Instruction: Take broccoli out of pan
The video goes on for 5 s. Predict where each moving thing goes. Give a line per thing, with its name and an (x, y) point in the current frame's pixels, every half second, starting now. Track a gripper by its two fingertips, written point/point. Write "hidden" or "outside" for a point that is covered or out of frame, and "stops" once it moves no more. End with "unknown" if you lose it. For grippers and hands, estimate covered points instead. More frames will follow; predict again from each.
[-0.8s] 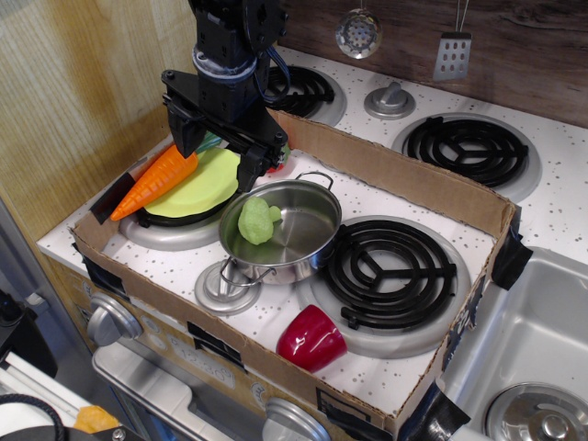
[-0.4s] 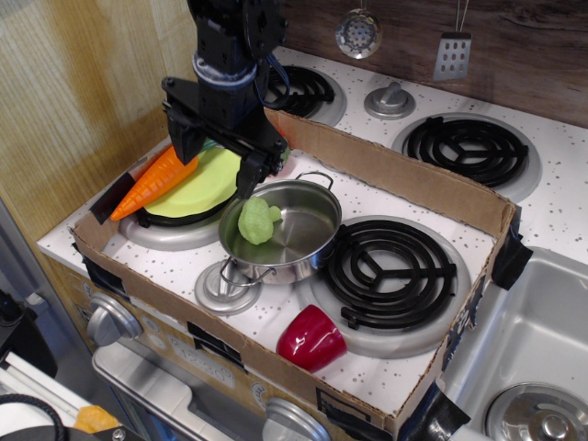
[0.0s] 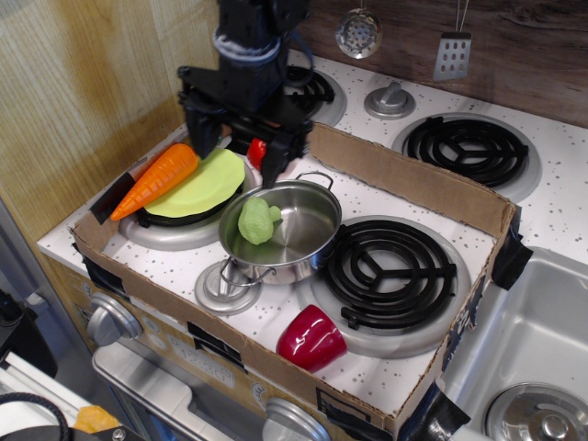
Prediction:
green toy broccoli: (258, 220) (258, 220) (258, 220) (258, 221) (258, 221) (266, 222) (273, 219) (283, 207) (280, 200) (238, 199) (186, 193)
steel pan: (280, 232) (280, 232) (280, 232) (279, 231) (276, 228) (279, 230) (280, 232) (286, 232) (292, 232) stops
black robot gripper: (202, 158)/(267, 187) (211, 182)/(277, 208) (220, 205)/(287, 230) (226, 217)/(292, 239) (227, 233)/(289, 250) (233, 238)/(295, 255) (247, 238)/(296, 251) (264, 229)/(301, 236) (259, 225)/(299, 230) (216, 224)/(259, 228) (161, 219)/(208, 221)

